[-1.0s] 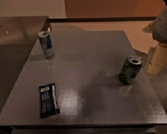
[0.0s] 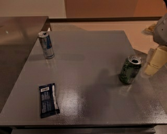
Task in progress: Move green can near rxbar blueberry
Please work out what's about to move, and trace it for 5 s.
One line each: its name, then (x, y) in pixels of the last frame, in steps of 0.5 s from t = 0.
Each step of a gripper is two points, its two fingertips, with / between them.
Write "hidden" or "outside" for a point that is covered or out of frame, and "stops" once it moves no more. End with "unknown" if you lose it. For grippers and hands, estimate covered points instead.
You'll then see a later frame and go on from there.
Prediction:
green soda can: (131, 70) (131, 70) (131, 70) (131, 69) (130, 69) (126, 69) (117, 69) (103, 71) (88, 76) (77, 81) (68, 83)
robot gripper with tan fingers: (145, 77)/(142, 32) (141, 78)/(141, 36) (137, 79)/(137, 43) (133, 78)/(134, 50) (130, 72)/(131, 55) (125, 73)/(127, 56) (116, 72)/(118, 55) (102, 75)/(103, 57) (86, 81)/(87, 61) (75, 86)/(76, 66) (66, 89)/(67, 68)

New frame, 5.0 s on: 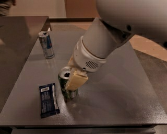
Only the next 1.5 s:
robot gripper with tan fingers: (66, 89)/(67, 68) (67, 96)/(67, 63) (67, 103)/(67, 59) (67, 108)/(67, 56)

